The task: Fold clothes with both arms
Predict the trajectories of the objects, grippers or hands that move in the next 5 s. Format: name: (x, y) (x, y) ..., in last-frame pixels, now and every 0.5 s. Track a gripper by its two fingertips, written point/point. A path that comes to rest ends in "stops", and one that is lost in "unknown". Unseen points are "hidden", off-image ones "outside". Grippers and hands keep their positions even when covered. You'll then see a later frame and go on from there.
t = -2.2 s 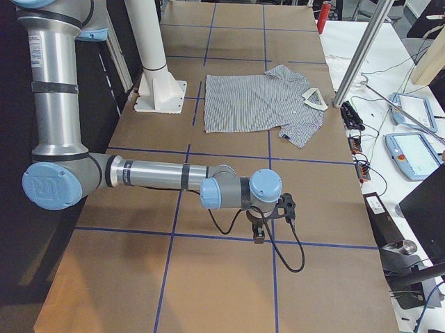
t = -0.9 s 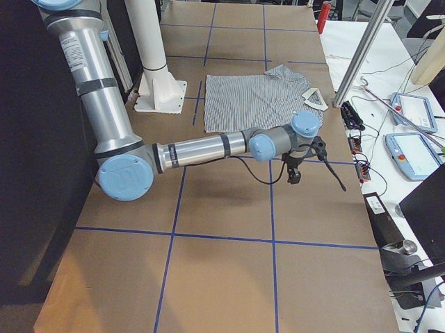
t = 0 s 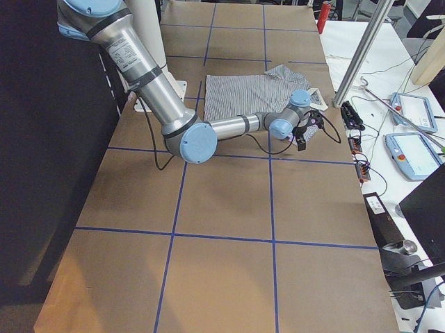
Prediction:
robot's left gripper: outside outside outside outside outside outside/(273, 0) outside/(273, 0) outside/(273, 0) outside/(274, 2) (282, 13)/(280, 18) (278, 42)/(281, 47)
robot's right gripper: (294, 136)/(299, 150) (297, 136)/(302, 149) (297, 139)/(302, 151) (298, 142)/(301, 151) (300, 143)/(301, 144) (298, 126)/(298, 127) (294, 113)/(294, 113) (295, 105)/(296, 106) (293, 100)/(297, 107) (295, 93)/(300, 106) (291, 98)/(297, 112)

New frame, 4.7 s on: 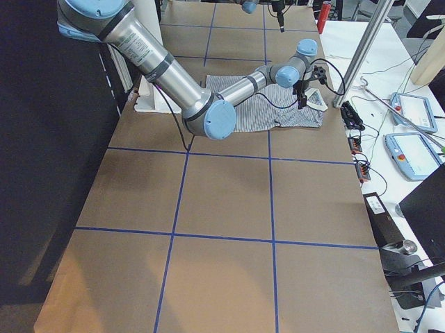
robot's left gripper: (282, 26)/(282, 31) (277, 50)/(280, 57) (277, 60)/(279, 67) (278, 63)/(281, 71) (280, 64)/(282, 70) (282, 68)/(283, 69) (289, 69)/(289, 69) (289, 78)/(289, 78) (290, 84)/(291, 85) (285, 81)/(291, 86) (270, 68)/(274, 75)
robot's right gripper: (294, 95)/(299, 108) (288, 102)/(295, 115) (286, 104)/(293, 118) (285, 105)/(292, 118) (284, 105)/(292, 118) (284, 105)/(291, 119) (283, 107)/(291, 120) (283, 107)/(290, 121) (283, 107)/(290, 120) (280, 109)/(287, 122) (254, 111)/(257, 124)

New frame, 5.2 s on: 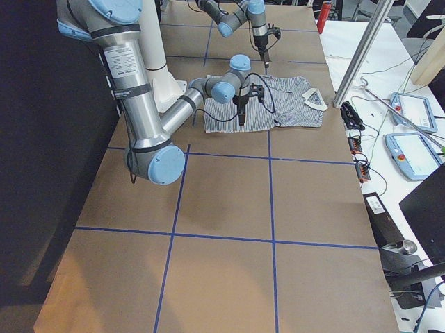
robot's left gripper: (263, 62)/(267, 69) (250, 55)/(253, 61) (247, 55)/(250, 61) (247, 55)/(249, 61) (247, 56)/(249, 62) (247, 56)/(249, 62) (247, 56)/(249, 62) (247, 56)/(249, 62) (246, 56)/(248, 62) (222, 65)/(227, 72) (205, 72)/(211, 79)
robot's right gripper: (240, 112)/(242, 125) (215, 118)/(214, 131) (207, 122)/(206, 135) (207, 123)/(206, 135) (209, 124)/(208, 135) (209, 126)/(208, 136) (208, 127)/(207, 136) (207, 131)/(207, 132) (208, 128)/(208, 128) (209, 124)/(209, 125) (209, 123)/(209, 123)

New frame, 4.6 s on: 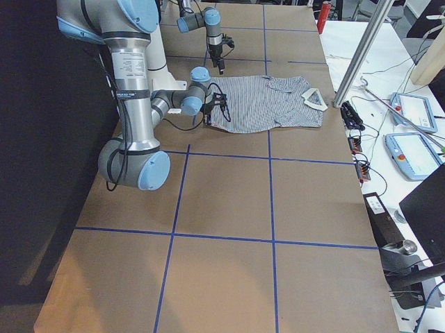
striped polo shirt: (264, 103) (264, 103) (264, 103) (264, 103) (264, 103) (259, 102) (249, 100) (239, 97) (244, 99) (251, 100) (258, 100)
robot's left gripper: (217, 67)/(223, 74) (204, 73)/(210, 80) (204, 73)/(209, 81) (204, 75)/(209, 81) (206, 78)/(207, 79) (206, 74)/(206, 74) (196, 66)/(196, 66) (187, 55)/(187, 55) (199, 56)/(199, 56) (222, 57)/(222, 57) (250, 56)/(250, 56)
robot's right gripper: (209, 124)/(209, 124) (209, 123)/(209, 123) (209, 122)/(209, 123) (209, 122)/(209, 123) (209, 123)/(209, 123) (209, 121)/(209, 121) (193, 113)/(193, 113) (180, 106)/(180, 106) (203, 103)/(202, 103) (232, 102)/(232, 103) (260, 105)/(260, 105)

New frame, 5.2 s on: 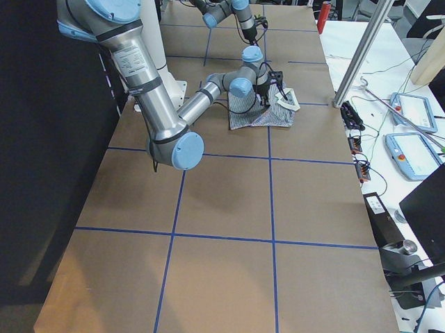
robot's left gripper: (258, 57)/(258, 57) (272, 60)/(272, 60) (275, 62)/(275, 62) (276, 64)/(276, 64) (277, 65)/(278, 66) (274, 60)/(280, 66) (272, 56)/(278, 63) stops
robot's right gripper: (268, 106)/(268, 106) (285, 114)/(285, 114) (290, 117)/(290, 117) (292, 114)/(292, 114) (291, 112)/(290, 119) (284, 107)/(283, 121) (261, 113)/(258, 127) (246, 118)/(243, 131) (243, 119)/(241, 131) (242, 125)/(242, 127) (230, 128)/(230, 128)

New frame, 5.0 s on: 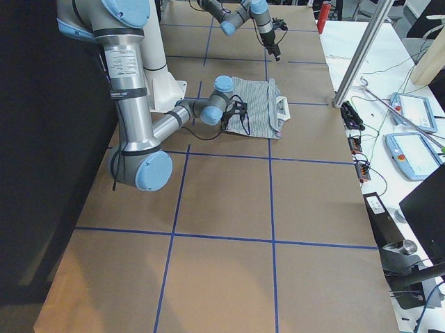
striped polo shirt: (256, 108) (241, 112) (226, 116) (216, 119) (216, 119) (216, 119) (216, 119) (216, 119) (217, 119) (219, 116) (234, 108)
robot's left gripper: (271, 55)/(277, 61) (270, 55)/(277, 61) (267, 57)/(274, 63) (241, 70)/(247, 76) (216, 80)/(224, 87) (212, 83)/(219, 90) (217, 82)/(224, 88) (218, 83)/(224, 88) (221, 86)/(221, 86) (233, 80)/(233, 80) (254, 76)/(254, 76)
robot's right gripper: (228, 128)/(228, 129) (190, 128)/(190, 128) (172, 120)/(171, 123) (189, 103)/(185, 116) (206, 94)/(200, 109) stops

